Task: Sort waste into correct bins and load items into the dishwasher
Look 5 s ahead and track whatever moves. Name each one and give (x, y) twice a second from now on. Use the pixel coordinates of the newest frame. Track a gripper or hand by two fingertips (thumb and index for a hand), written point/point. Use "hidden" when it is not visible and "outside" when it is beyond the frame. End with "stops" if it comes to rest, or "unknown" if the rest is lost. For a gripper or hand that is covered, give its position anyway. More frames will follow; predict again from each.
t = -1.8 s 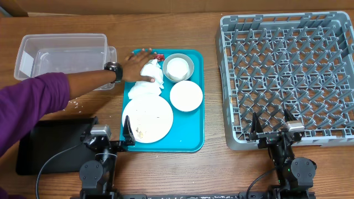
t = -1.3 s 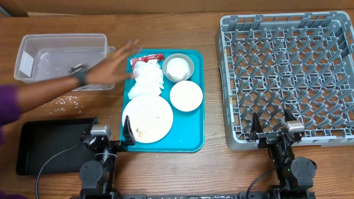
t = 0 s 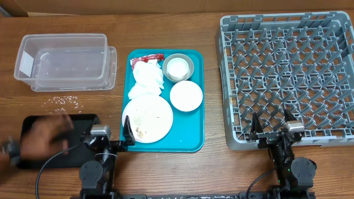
human hand with wristwatch: (66, 145)/(72, 125) (68, 106)/(71, 95) (70, 84)/(72, 76) (75, 117)/(79, 98) outside outside outside outside outside outside outside

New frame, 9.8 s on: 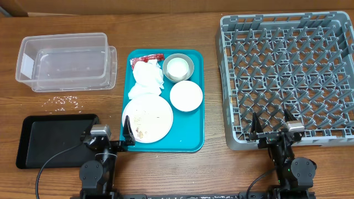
robot's left gripper: (98, 117)/(127, 116) (98, 117)/(127, 116) (98, 117)/(127, 116) (98, 117)/(127, 116) (107, 116)/(134, 118) (131, 117)/(139, 119) (130, 116)/(142, 122) (109, 107)/(136, 106) (122, 97)/(148, 91) (130, 104)/(162, 103) (146, 108)/(176, 109)

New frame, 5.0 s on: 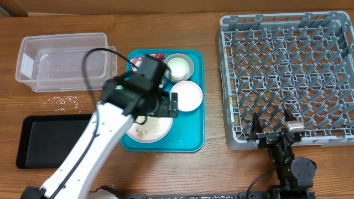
large white plate: (147, 118) (147, 118) (147, 118) (147, 118) (147, 118) (147, 119) (145, 119) (140, 114) (114, 106) (75, 111) (58, 119)
rice and food scraps: (144, 123) (144, 123) (144, 123) (144, 123) (144, 123) (143, 123) (141, 124) (137, 119) (112, 114) (79, 119) (64, 129)
robot's left gripper: (146, 108)/(176, 109) (161, 122)/(189, 127) (163, 122)/(191, 125) (168, 121)/(184, 124) (169, 126)/(179, 128) (169, 125)/(170, 125) (167, 127)/(167, 127) (167, 118)/(167, 118) (144, 105)/(145, 105) (95, 96)/(96, 96) (72, 96)/(72, 96)

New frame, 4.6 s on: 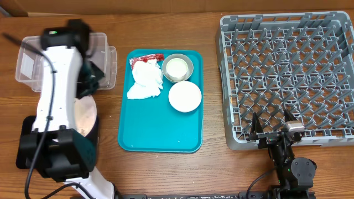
large white plate: (66, 113) (55, 120) (53, 119) (59, 125) (60, 127) (59, 125) (61, 126) (66, 130) (94, 122) (132, 113) (144, 118)
rice and food scraps: (72, 121) (62, 131) (58, 133) (62, 143) (63, 148) stops
robot's left gripper: (90, 94)/(90, 94) (70, 96)/(70, 96) (61, 94)/(61, 93) (59, 104)/(59, 103) (53, 106)/(53, 106) (49, 103)/(49, 103) (49, 107)/(49, 107) (57, 110)/(57, 110) (95, 106)/(95, 105) (154, 106)/(154, 106) (168, 113)/(168, 113)

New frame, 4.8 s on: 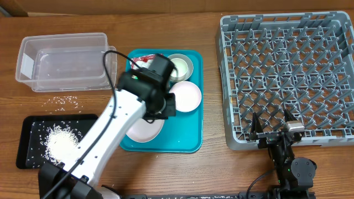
robot's left gripper: (165, 114)/(165, 114) (167, 119)/(168, 119) (163, 125)/(169, 125) (137, 101)/(144, 99) (45, 125)/(71, 97) (39, 134)/(61, 103) (48, 132)/(65, 100) (102, 76)/(123, 64) (136, 71)/(152, 64) (136, 80)/(151, 72) (139, 77)/(152, 69)

